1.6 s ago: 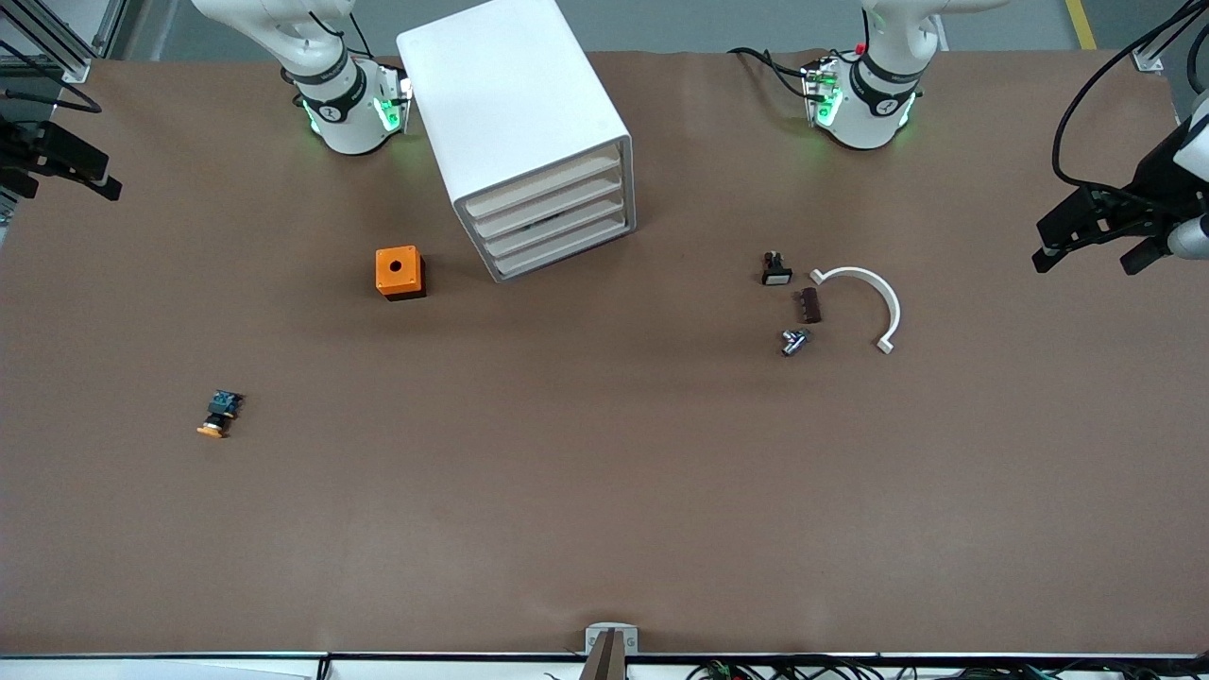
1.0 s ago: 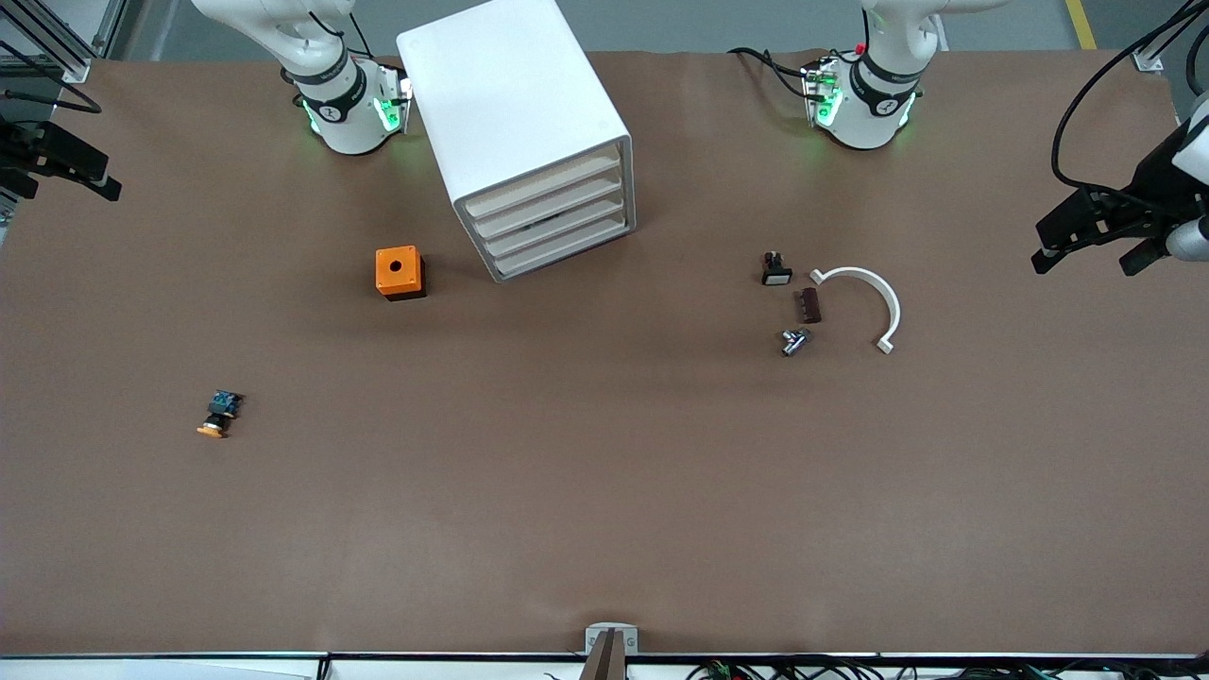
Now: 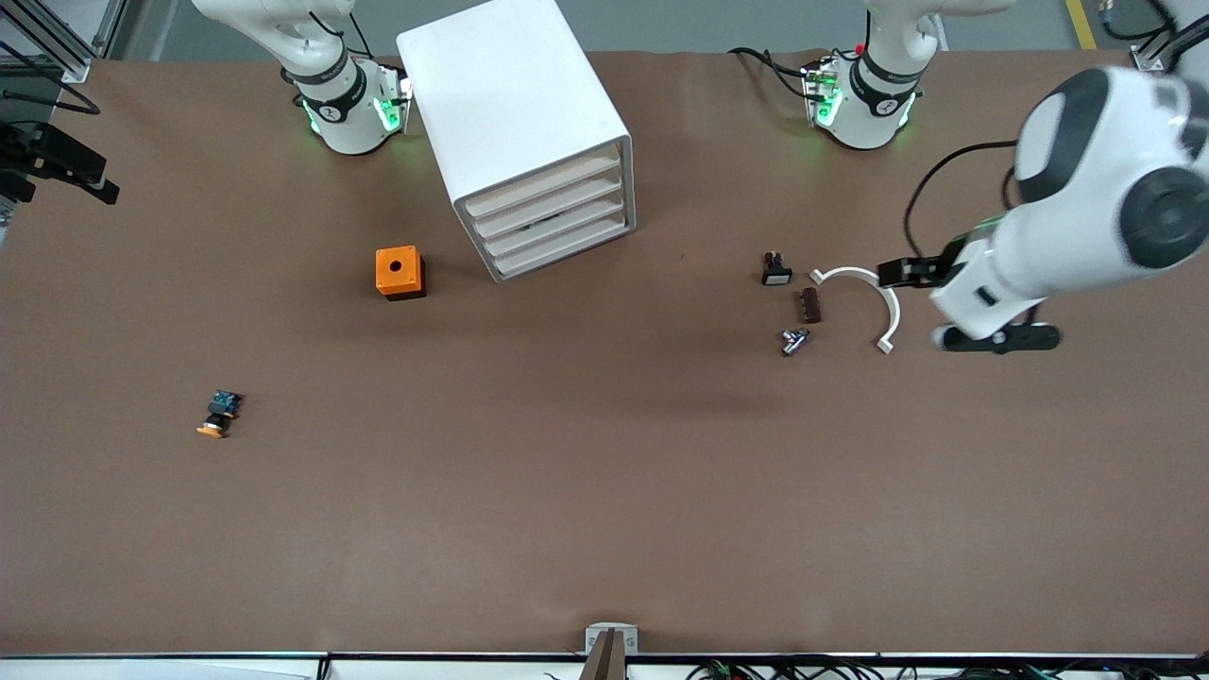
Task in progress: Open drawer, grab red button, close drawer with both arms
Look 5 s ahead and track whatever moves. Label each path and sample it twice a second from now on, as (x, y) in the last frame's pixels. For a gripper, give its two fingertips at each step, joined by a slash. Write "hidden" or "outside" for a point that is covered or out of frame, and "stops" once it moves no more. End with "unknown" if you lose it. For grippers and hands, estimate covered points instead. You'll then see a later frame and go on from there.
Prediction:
robot's left gripper: (883, 281)/(949, 279) (795, 295)/(855, 285) (752, 304)/(806, 284) (691, 292)/(732, 255) (637, 277)/(657, 228) (609, 258)/(618, 213) (612, 247)/(614, 209) (602, 219)/(602, 198) (596, 199)/(597, 180) (593, 185)/(594, 169) (590, 173)/(591, 164)
robot's right gripper: (36, 195)/(114, 197) (36, 195)/(114, 197) (38, 196)/(116, 197) (38, 196)/(117, 197) (38, 195)/(117, 196) (31, 194)/(110, 195) (38, 215)/(116, 217) (18, 211)/(96, 215) (43, 211)/(122, 212) stops

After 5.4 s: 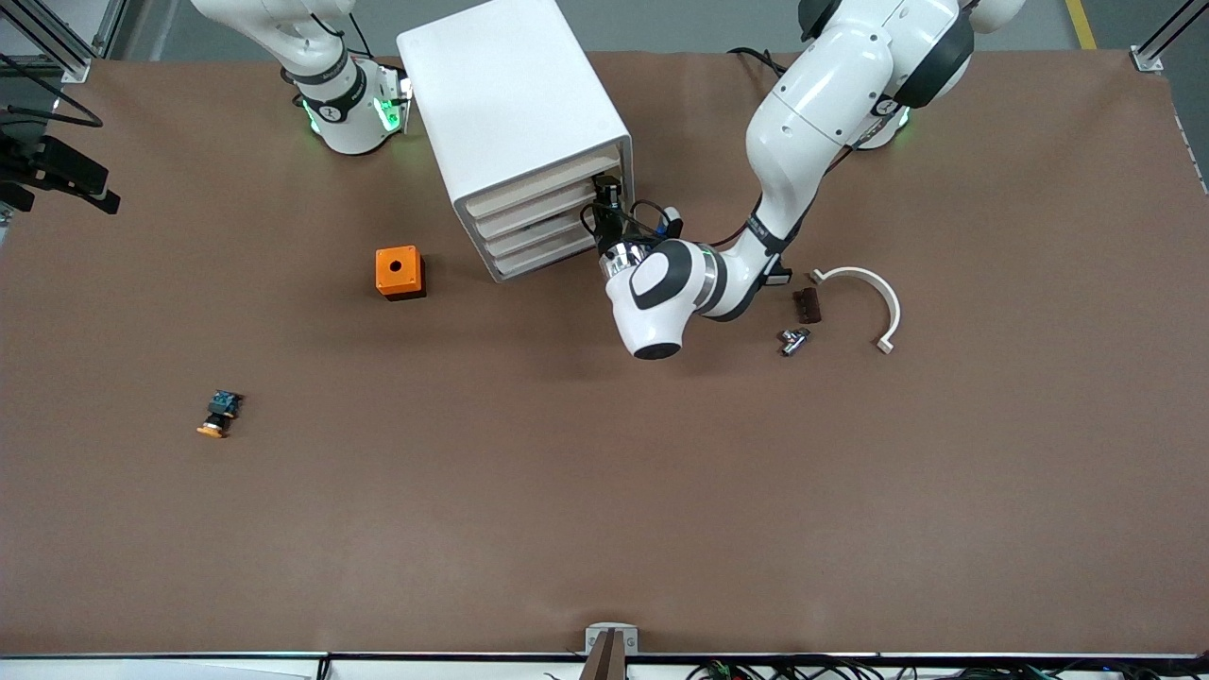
white drawer: (521, 136) (533, 166) (543, 188) (557, 217) (560, 223) stops
red push button: hidden (552, 193) (558, 207) (572, 234) stops
robot's left gripper: (593, 174)/(594, 169) (603, 191)/(604, 187) (613, 212)/(613, 207) (628, 242)/(628, 236) (634, 256)/(635, 249) (626, 275)/(634, 246) (615, 294)/(637, 249) (623, 315)/(659, 272) (640, 343)/(684, 311) (664, 379)/(711, 353) (674, 392)/(722, 368)
robot's right gripper: (35, 205)/(115, 207) (34, 204)/(114, 205) (26, 203)/(107, 205) (31, 222)/(111, 225) (64, 269)/(140, 272) (94, 291)/(167, 293) (221, 272)/(285, 295) (380, 238)/(434, 273) (484, 233)/(529, 268) (537, 226)/(578, 259) (556, 223)/(596, 256)

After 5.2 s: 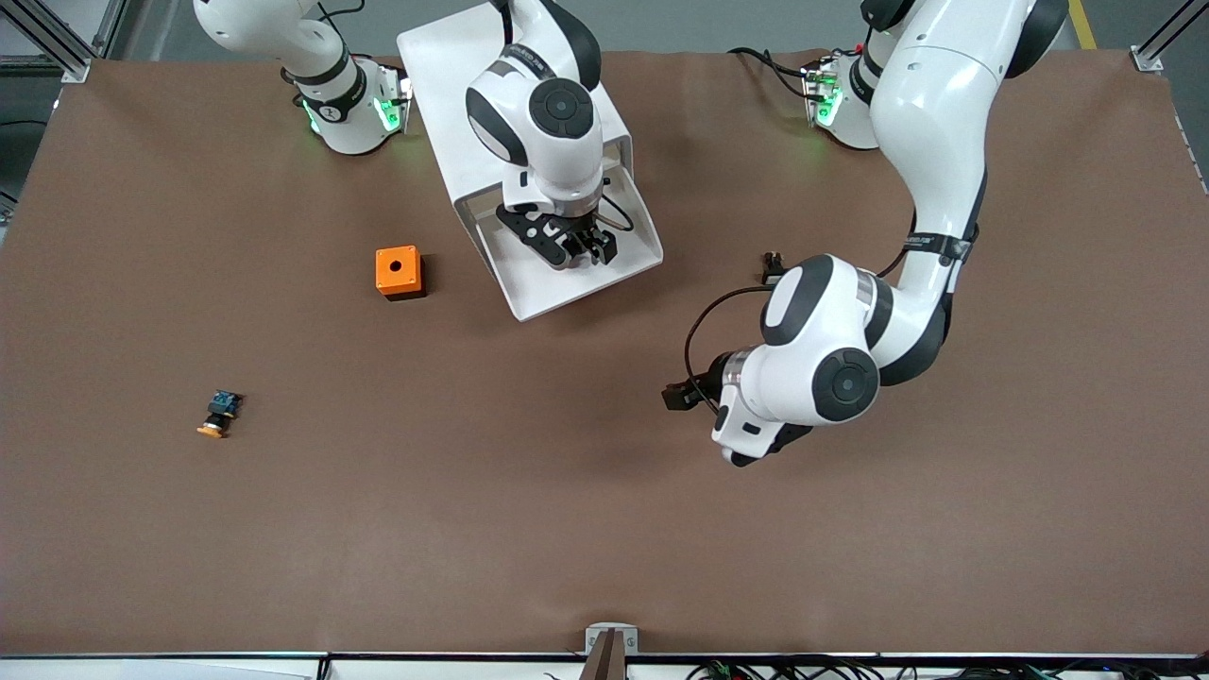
white drawer: (561, 227) (561, 227) (561, 227) (561, 227) (561, 227) (561, 227) (561, 227) (561, 226) (547, 203) (536, 176) (525, 146)
red push button: (574, 244) (574, 244) (572, 248) (520, 279) (416, 332) (318, 376) (292, 391) (276, 405) (272, 418) (276, 426) (278, 431)
robot's left gripper: (671, 390)/(720, 367) (671, 392)/(720, 368) (674, 399)/(723, 375) (673, 403)/(722, 380) (654, 388)/(701, 360) (605, 350)/(653, 326) (588, 332)/(637, 310) (574, 313)/(624, 295) (556, 286)/(606, 271) (542, 262)/(592, 251) (528, 234)/(577, 222)
robot's right gripper: (557, 225)/(596, 257) (564, 234)/(593, 257) (577, 239)/(595, 254) (534, 261)/(555, 277) (392, 326)/(417, 337) (314, 367)/(339, 373) (283, 384)/(306, 389) (269, 396)/(291, 402) (265, 410)/(287, 416) (270, 421)/(291, 426) (270, 424)/(292, 428)

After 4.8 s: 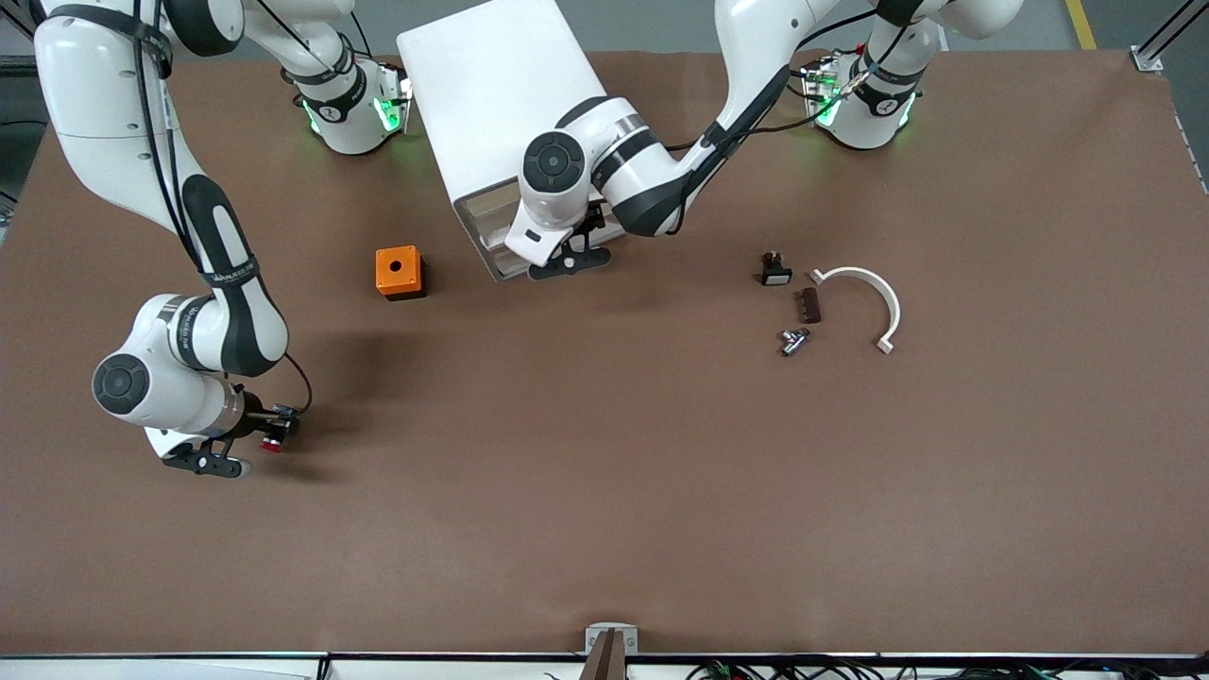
robot's left gripper: (532, 242)/(581, 230) (527, 231)/(575, 219) (535, 256)/(584, 240) (591, 325)/(639, 298) (642, 367)/(684, 333) (665, 383)/(709, 347) (793, 323)/(854, 307) (907, 272)/(974, 271) (934, 265)/(1002, 264) (952, 271)/(1020, 269) (1029, 268)/(1105, 264)
robot's right gripper: (270, 424)/(292, 428) (269, 424)/(292, 428) (252, 425)/(299, 431) (246, 415)/(296, 421) (210, 363)/(265, 367) (138, 308)/(204, 309) (90, 290)/(157, 290) (113, 294)/(181, 291) (95, 296)/(165, 294) (52, 296)/(129, 295) (39, 258)/(118, 256)

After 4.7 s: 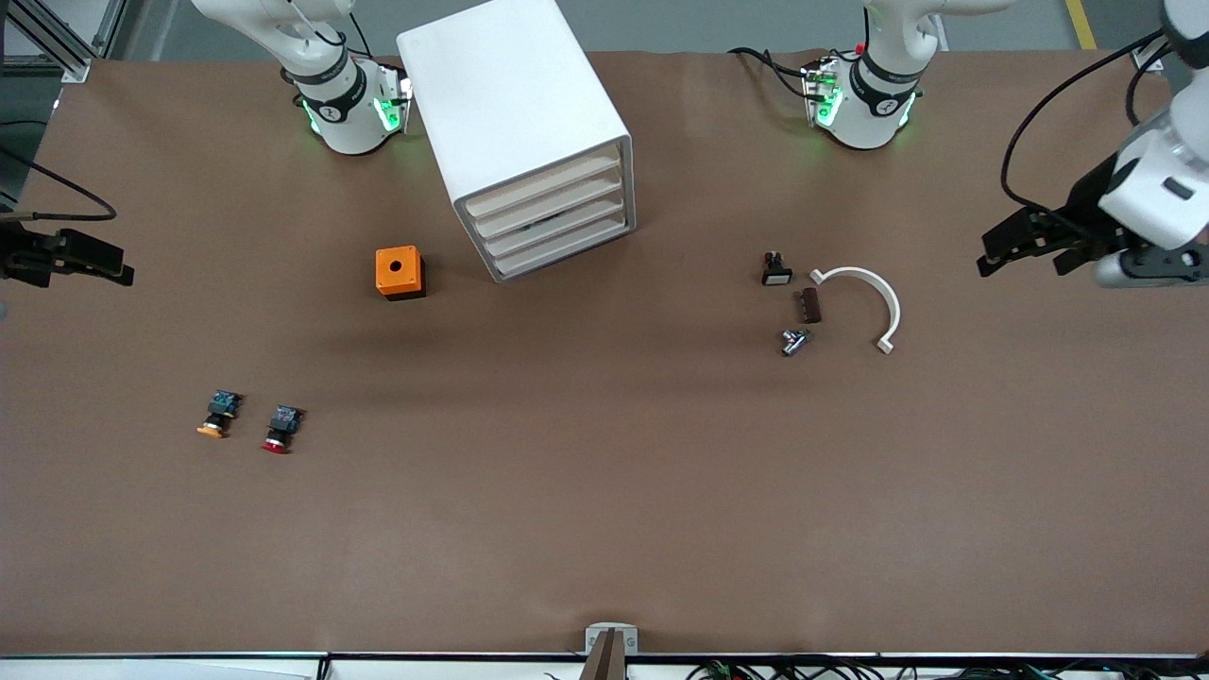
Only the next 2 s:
robot's left gripper: (982, 271)/(1052, 269) (1045, 265)/(1124, 260) (1063, 263)/(1144, 258) stops
robot's right gripper: (51, 279)/(129, 278) (38, 254)/(117, 253) (27, 242)/(108, 240) (22, 229)/(102, 230) (36, 217)/(112, 219)

